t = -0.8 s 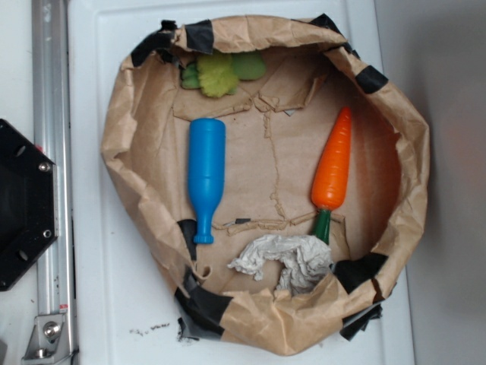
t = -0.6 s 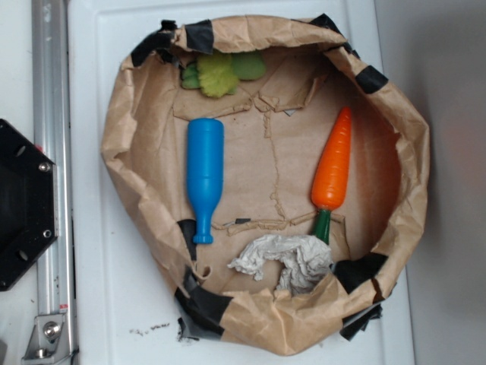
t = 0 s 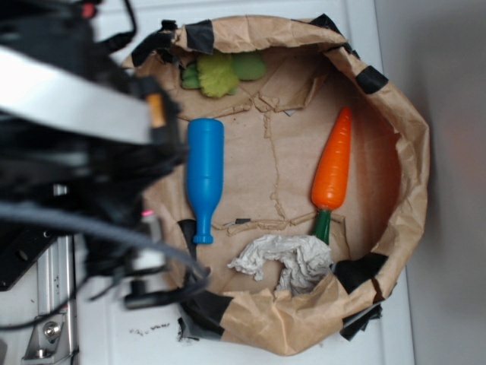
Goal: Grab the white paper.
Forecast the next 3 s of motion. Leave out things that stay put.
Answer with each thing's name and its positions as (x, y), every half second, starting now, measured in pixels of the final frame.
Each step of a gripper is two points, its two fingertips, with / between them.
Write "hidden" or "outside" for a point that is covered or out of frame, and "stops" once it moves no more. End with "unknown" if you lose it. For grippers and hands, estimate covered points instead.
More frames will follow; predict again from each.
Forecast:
black robot gripper: (171, 171)/(102, 179) (280, 194)/(217, 174) (294, 216)/(241, 191) (304, 251)/(254, 222) (305, 269)/(266, 246) (301, 243)/(282, 236) (306, 202)/(287, 198)

